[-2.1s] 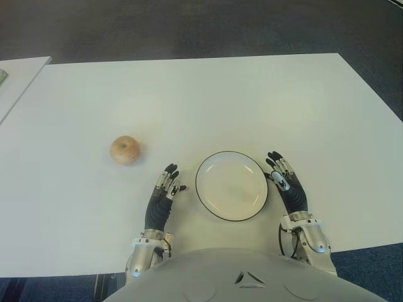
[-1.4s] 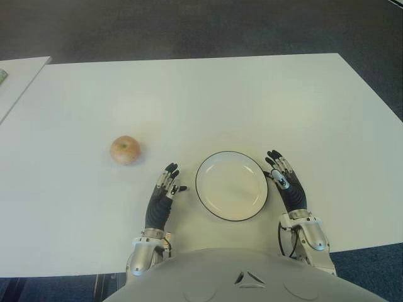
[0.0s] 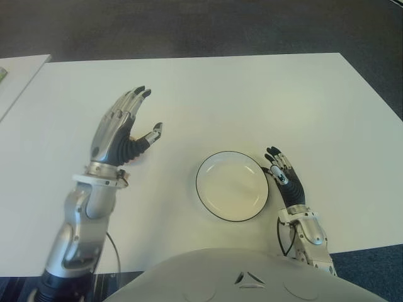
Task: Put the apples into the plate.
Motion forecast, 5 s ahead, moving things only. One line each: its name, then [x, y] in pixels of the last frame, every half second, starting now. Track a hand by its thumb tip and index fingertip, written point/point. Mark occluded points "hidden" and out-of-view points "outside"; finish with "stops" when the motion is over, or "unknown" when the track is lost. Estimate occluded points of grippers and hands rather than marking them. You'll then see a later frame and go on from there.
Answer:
left robot hand: [161, 124]/[150, 91] [146, 137]/[150, 98] [141, 147]/[148, 109] [139, 152]/[146, 116] [138, 156]/[144, 121] [138, 159]/[141, 125] [142, 163]/[143, 130] [146, 165]/[145, 134] [148, 167]/[147, 136] [152, 164]/[149, 134] [154, 162]/[152, 131]
right robot hand: [271, 166]/[272, 147] [271, 166]/[272, 146] [273, 166]/[275, 146] [274, 167]/[277, 147] [275, 167]/[277, 147] [275, 167]/[277, 147] [275, 167]/[277, 147] [276, 168]/[279, 147] [278, 168]/[280, 147] [284, 172]/[287, 150] [299, 182]/[299, 158]

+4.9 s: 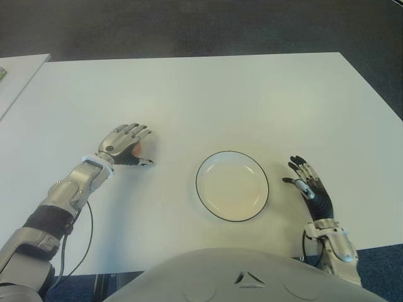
red-yellow apple: [127, 149] [128, 147] [128, 145] [128, 145] [126, 145] [123, 144] [120, 143] [116, 142] [115, 143] stops
left robot hand: [153, 162]/[150, 131] [157, 160]/[155, 128] [157, 157]/[154, 124] [157, 157]/[154, 125] [155, 157]/[150, 130] [153, 155]/[141, 135] [149, 153]/[136, 135] [145, 150]/[131, 135] stops
right robot hand: [296, 181]/[297, 157] [311, 189]/[309, 164] [330, 197]/[323, 169] [341, 199]/[333, 171] [343, 197]/[334, 170] [341, 195]/[334, 168] [343, 193]/[339, 166] [346, 190]/[344, 163] [346, 187]/[345, 162] stops

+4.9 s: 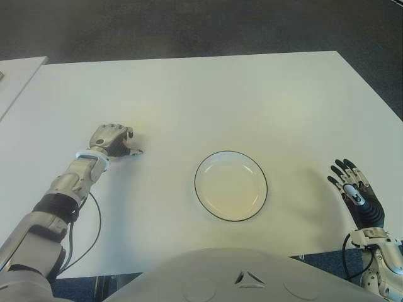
red-yellow apple: [114, 145] [113, 146] [112, 147] [111, 148] [110, 149] [110, 151] stops
left robot hand: [142, 152]/[131, 137] [145, 153]/[135, 129] [145, 154]/[135, 126] [144, 155]/[134, 127] [143, 155]/[133, 127] [145, 156]/[136, 127] [150, 152]/[141, 121] [148, 143]/[138, 110] [146, 139]/[136, 105] [139, 147]/[131, 113] [133, 158]/[126, 125]
right robot hand: [344, 185]/[344, 160] [343, 184]/[342, 159] [341, 184]/[340, 159] [339, 183]/[338, 158] [336, 183]/[334, 158] [333, 184]/[330, 159] [332, 183]/[329, 159] stops

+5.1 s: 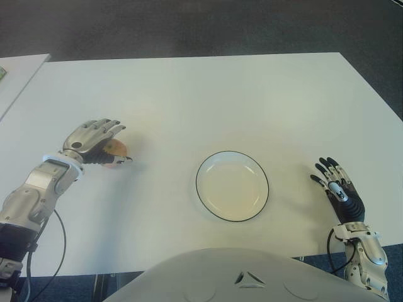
left robot hand: [132, 160]/[125, 127] [130, 165]/[123, 132] [129, 165]/[121, 133] [127, 166]/[120, 135] [130, 167]/[122, 136] [130, 163]/[121, 133] [131, 161]/[122, 131] [130, 160]/[120, 133] [128, 158]/[115, 136] stops
right robot hand: [330, 182]/[328, 158] [329, 183]/[328, 158] [330, 183]/[329, 158] [332, 183]/[331, 159] [336, 183]/[332, 159] [338, 189]/[333, 163] [343, 191]/[336, 165] [347, 191]/[340, 166] [351, 190]/[345, 165] stops

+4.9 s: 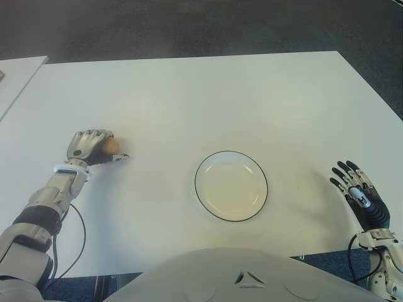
red-yellow apple: [105, 150] [110, 148] [103, 117] [104, 103] [112, 106] [124, 108] [136, 110] [155, 107] [176, 110] [199, 112] [214, 116]
left robot hand: [128, 156]/[113, 137] [133, 155]/[118, 137] [131, 129]/[113, 104] [132, 117]/[115, 89] [139, 121]/[123, 93] [150, 124]/[135, 95] [161, 127]/[147, 98] [179, 125]/[168, 94] [198, 128]/[188, 97] [220, 132]/[211, 100] [234, 135]/[225, 104]
right robot hand: [350, 187]/[347, 162] [349, 187]/[345, 162] [341, 184]/[336, 159] [334, 181]/[329, 156] [332, 179]/[327, 154] [328, 177]/[324, 153] [324, 175]/[320, 151] [321, 175]/[318, 150] [317, 173]/[314, 148] [314, 172]/[311, 148] [312, 174]/[309, 150]

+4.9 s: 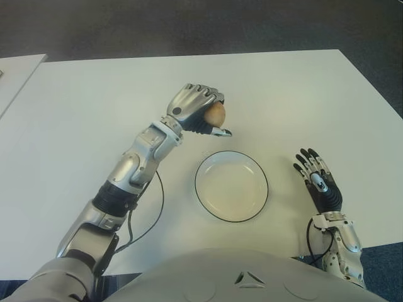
red-yellow apple: [211, 115] [224, 119] [230, 133] [229, 148] [226, 161] [222, 173] [222, 180] [223, 183] stops
left robot hand: [231, 134]/[223, 103] [244, 139]/[236, 107] [251, 152]/[241, 121] [250, 167]/[240, 136] [245, 182]/[237, 150] [237, 197]/[234, 163] [235, 205]/[236, 170] [236, 208]/[237, 174] [237, 209]/[236, 175] [239, 206]/[237, 173] [240, 206]/[237, 174]
right robot hand: [312, 174]/[309, 149] [310, 177]/[307, 151] [310, 179]/[306, 153] [308, 181]/[306, 155] [307, 182]/[307, 156] [306, 182]/[307, 156] [305, 182]/[305, 156] [304, 182]/[304, 156] stops

